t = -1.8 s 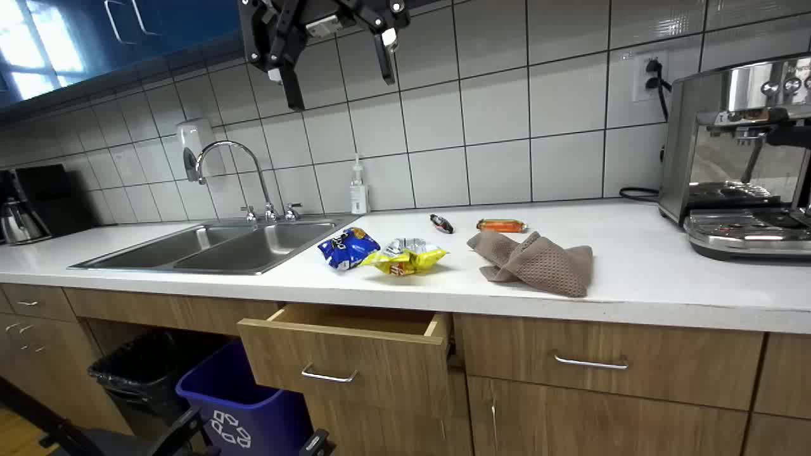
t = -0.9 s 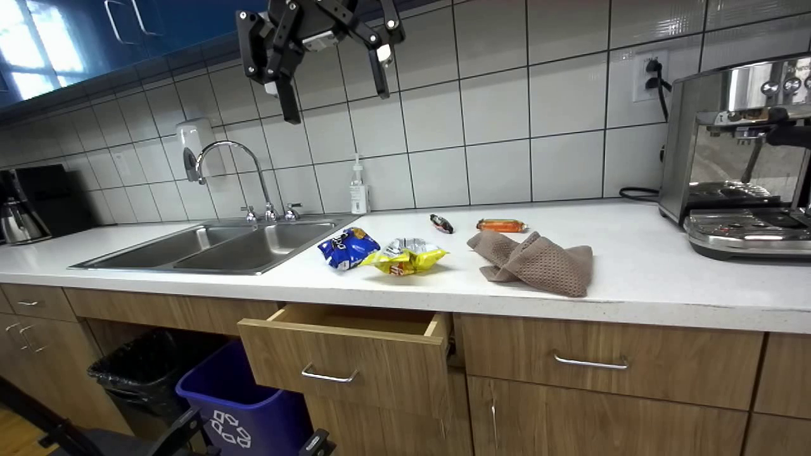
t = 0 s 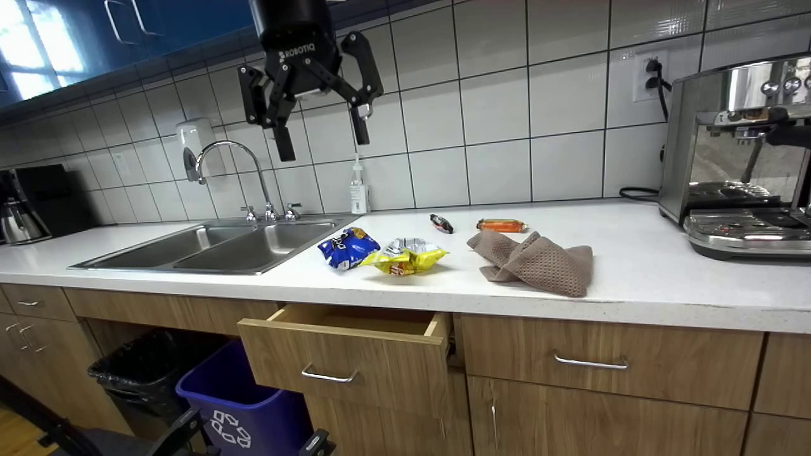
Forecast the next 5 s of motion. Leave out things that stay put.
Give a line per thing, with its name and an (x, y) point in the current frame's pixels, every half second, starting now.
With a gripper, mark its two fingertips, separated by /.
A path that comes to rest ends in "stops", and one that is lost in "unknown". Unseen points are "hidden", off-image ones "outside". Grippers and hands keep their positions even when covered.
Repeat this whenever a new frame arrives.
gripper: (365, 145)/(294, 161) (352, 162)/(289, 175) (347, 187)/(290, 197) (341, 216)/(288, 223) (341, 236)/(292, 241) (342, 260)/(296, 263) (341, 283)/(296, 286) (346, 296)/(303, 299) (350, 307)/(308, 309) (353, 315)/(312, 317) (354, 322)/(313, 324)

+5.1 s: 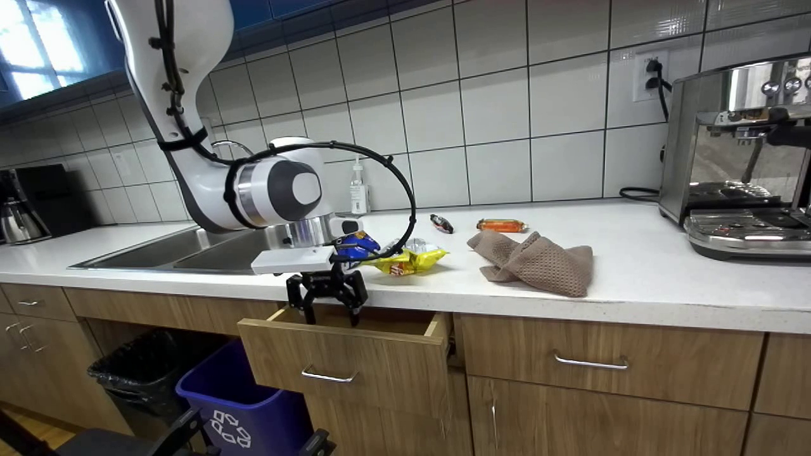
wooden drawer with metal handle: (348, 355) (348, 355) (345, 358) (338, 367) (328, 377) (323, 383) stops
gripper: (354, 324)/(313, 326) (355, 327)/(314, 329) (352, 331)/(311, 333) (346, 342)/(304, 344) (339, 360)/(294, 362) (335, 369)/(288, 371) (334, 372)/(286, 375) (331, 368)/(283, 371) (331, 330)/(280, 334) (345, 279)/(293, 285) (362, 246)/(313, 252)

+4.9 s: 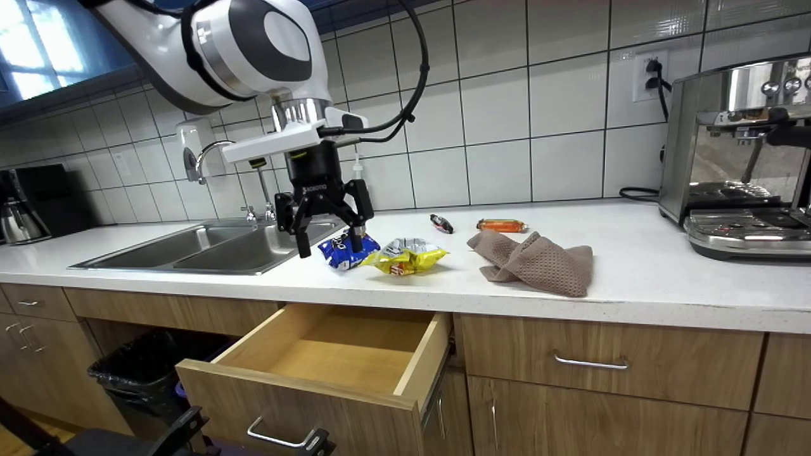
yellow chip bag: (405, 257) (405, 257) (405, 257) (405, 257) (405, 257) (405, 257) (401, 258) (397, 258) (393, 258) (390, 257) (384, 254)
gripper: (358, 252)/(308, 258) (373, 240)/(327, 245) (391, 235)/(348, 240) (404, 236)/(365, 238) (413, 238)/(377, 238) (414, 242)/(379, 240) (413, 244)/(378, 240) (409, 247)/(383, 245) (398, 249)/(393, 249) (396, 248)/(396, 248) (390, 242)/(390, 242)

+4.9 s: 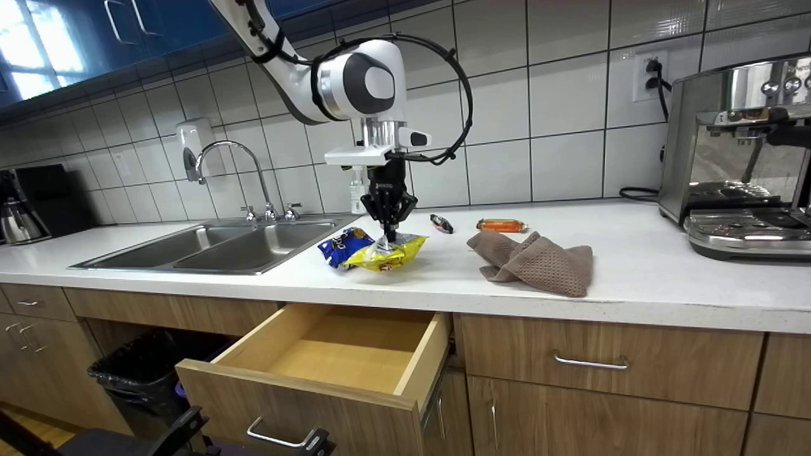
yellow chip bag: (387, 253) (370, 257) (355, 274) (354, 294) (357, 317) (364, 339) (368, 358) (370, 373) stops
gripper: (392, 242)/(391, 242) (375, 245)/(375, 245) (359, 260)/(359, 260) (359, 281)/(359, 281) (365, 302)/(365, 302) (371, 327)/(371, 327) (373, 340)/(372, 340) (384, 336)/(363, 332) (386, 312)/(345, 305) (374, 285)/(331, 281) (364, 260)/(320, 259)

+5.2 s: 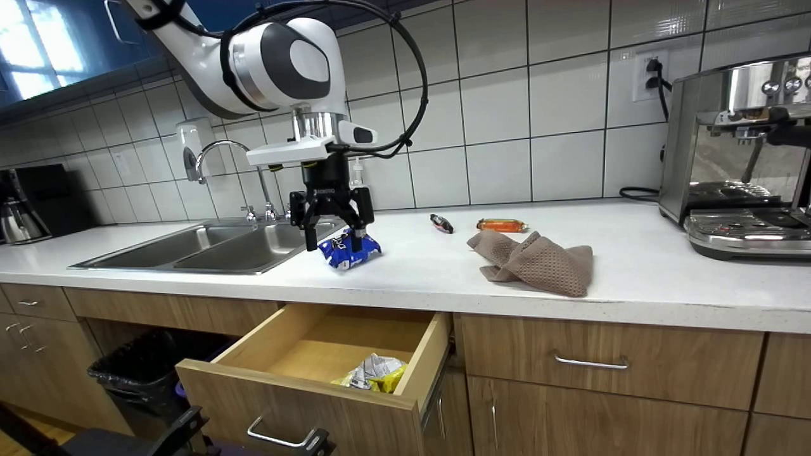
blue chip bag: (348, 248) (348, 248) (348, 248) (348, 248) (347, 248) (342, 248) (338, 248) (333, 247) (333, 243) (325, 241) (314, 248)
gripper: (358, 252)/(314, 252) (347, 242)/(307, 240) (343, 238)/(307, 233) (343, 236)/(310, 230) (348, 239)/(315, 233) (348, 241)/(318, 234) (338, 241)/(326, 239) (333, 240)/(332, 240) (334, 234)/(333, 234) (325, 230)/(325, 229) (313, 239)/(313, 239)

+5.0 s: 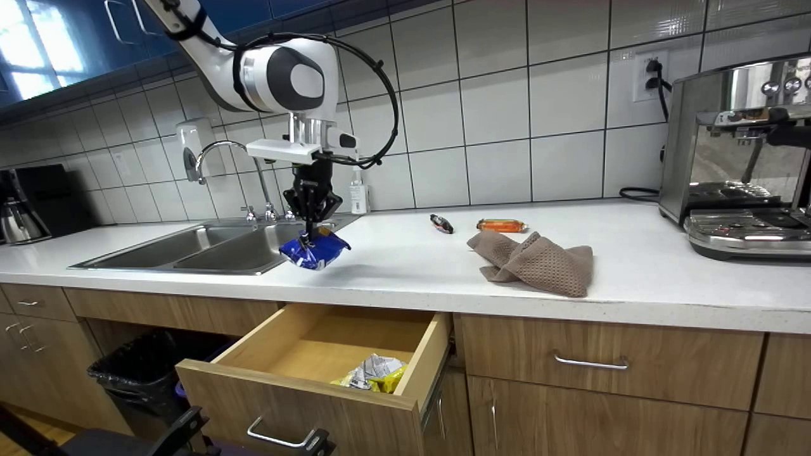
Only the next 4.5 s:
blue chip bag: (314, 248) (304, 274) (302, 299) (304, 318) (308, 333) (312, 348) (316, 364) stops
gripper: (313, 239)/(313, 239) (303, 263)/(302, 263) (300, 286)/(300, 286) (303, 305)/(302, 304) (304, 319)/(303, 319) (317, 317)/(292, 317) (322, 317)/(277, 317) (312, 329)/(263, 329) (308, 353)/(251, 354) (307, 376)/(245, 381)

